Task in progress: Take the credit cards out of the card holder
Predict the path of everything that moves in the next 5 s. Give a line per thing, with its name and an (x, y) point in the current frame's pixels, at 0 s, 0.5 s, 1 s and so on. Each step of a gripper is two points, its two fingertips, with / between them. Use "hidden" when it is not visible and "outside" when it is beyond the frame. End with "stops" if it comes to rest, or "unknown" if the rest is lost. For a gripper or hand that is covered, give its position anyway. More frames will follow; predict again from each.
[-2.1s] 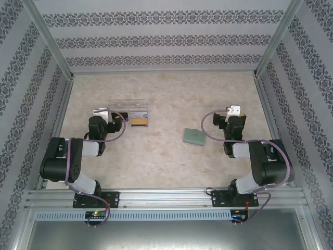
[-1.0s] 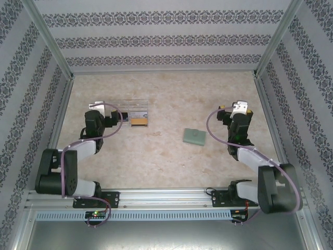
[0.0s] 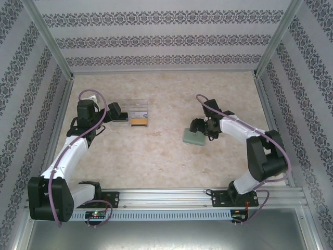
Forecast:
green card holder: (194, 137) (190, 139) (180, 143) (180, 143) (180, 143) (177, 143) (175, 143) (174, 142) stops
robot's left gripper: (101, 113)/(117, 107) (103, 114)/(118, 108) (118, 122)/(130, 115) (156, 141)/(163, 137) (166, 143)/(172, 140) (166, 144)/(172, 140) (165, 144)/(171, 140) (171, 139)/(172, 138) stops
robot's right gripper: (194, 130)/(208, 134) (187, 131)/(201, 136) (176, 142)/(189, 146) (187, 141)/(192, 143) (184, 142)/(189, 144) (181, 143)/(186, 144) (181, 142)/(185, 144) (182, 139)/(186, 141) (176, 138)/(182, 139) (176, 138)/(178, 138) (179, 138)/(180, 138)

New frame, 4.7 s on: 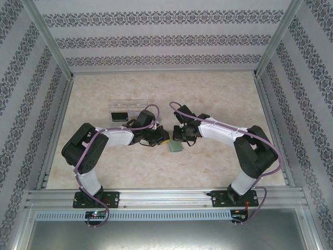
green card holder: (174, 141) (173, 141) (173, 141) (173, 141) (173, 141) (173, 141) (171, 142) (173, 139) (175, 136) (177, 135) (181, 135)
robot's left gripper: (169, 139)/(170, 139) (169, 139)/(169, 139) (169, 139)/(170, 138) (169, 139)/(169, 138) (169, 139)/(169, 138) (168, 139)/(169, 138) (159, 138)/(168, 132) (147, 133)/(160, 124) (142, 130)/(155, 121) (149, 132)/(160, 126) (167, 136)/(174, 132)
robot's right gripper: (178, 138)/(178, 138) (186, 138)/(187, 138) (176, 137)/(181, 138) (173, 139)/(178, 140) (179, 139)/(179, 139) (189, 139)/(189, 139) (182, 139)/(184, 139) (182, 133)/(182, 133) (172, 134)/(173, 134) (192, 131)/(193, 131) (200, 137)/(201, 137)

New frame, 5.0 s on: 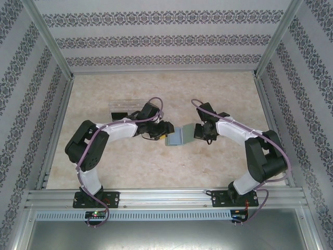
green card holder: (181, 135) (181, 135) (181, 135) (182, 135) (178, 136) (170, 138) stops
robot's left gripper: (167, 136)/(174, 132) (167, 136)/(174, 133) (169, 137)/(177, 133) (173, 135)/(180, 132) (177, 135)/(179, 134) (170, 136)/(174, 136) (176, 139)/(184, 136) (167, 133)/(173, 131) (169, 137)/(173, 135) stops
robot's right gripper: (200, 136)/(201, 137) (200, 137)/(201, 137) (200, 137)/(201, 138) (200, 138)/(201, 138) (200, 138)/(200, 138) (187, 136)/(190, 136) (195, 130)/(201, 132) (183, 134)/(186, 135) (180, 139)/(183, 139) stops

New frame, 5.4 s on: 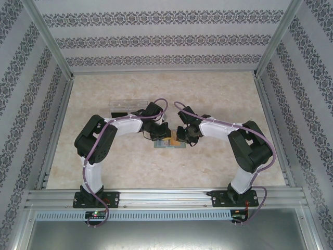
orange credit card: (175, 138) (167, 135) (160, 130) (156, 116) (155, 103) (153, 103) (151, 103) (146, 107) (141, 111) (139, 116) (138, 119)
robot's left gripper: (170, 138)/(171, 138) (166, 137)/(166, 137) (156, 130)/(156, 130) (153, 115)/(153, 115) (151, 103)/(151, 103) (149, 99)/(150, 96) (147, 100)/(147, 100) (132, 98)/(132, 98) (141, 110)/(141, 110) (142, 117)/(142, 117) (141, 119)/(141, 119)
robot's right gripper: (180, 140)/(182, 140) (181, 138)/(183, 139) (172, 125)/(180, 127) (156, 111)/(161, 115) (158, 103)/(160, 105) (156, 101)/(156, 101) (158, 100)/(161, 105) (168, 111)/(181, 116) (176, 112)/(191, 117) stops

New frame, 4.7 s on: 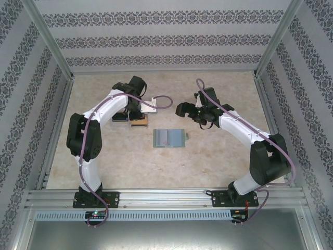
robot's left gripper: (141, 117)/(141, 118) (141, 117)/(141, 119) (141, 116)/(141, 119) (138, 101)/(142, 107) (116, 104)/(130, 108) (113, 113)/(132, 112) (138, 124)/(149, 120) (154, 133)/(161, 131) (160, 133)/(163, 132) (161, 133)/(165, 131) (166, 135)/(171, 133)
robot's right gripper: (178, 112)/(193, 118) (179, 111)/(193, 117) (179, 112)/(193, 118) (170, 124)/(184, 126) (162, 141)/(175, 139) (165, 141)/(177, 140) (169, 140)/(178, 140) (169, 140)/(178, 140) (169, 140)/(178, 140) (169, 139)/(178, 140) (176, 128)/(187, 131)

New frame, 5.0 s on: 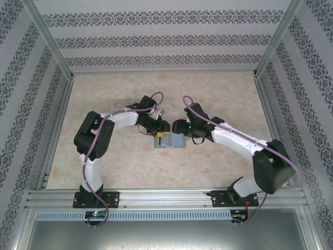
robot's left gripper: (166, 135)/(170, 133) (174, 133)/(182, 130) (155, 126)/(162, 123) (157, 133)/(160, 131) (159, 133)/(160, 133) (159, 135)/(160, 134) stops
robot's right gripper: (175, 129)/(186, 131) (185, 127)/(196, 130) (174, 132)/(182, 134) (167, 132)/(172, 134) (167, 133)/(170, 134) stops

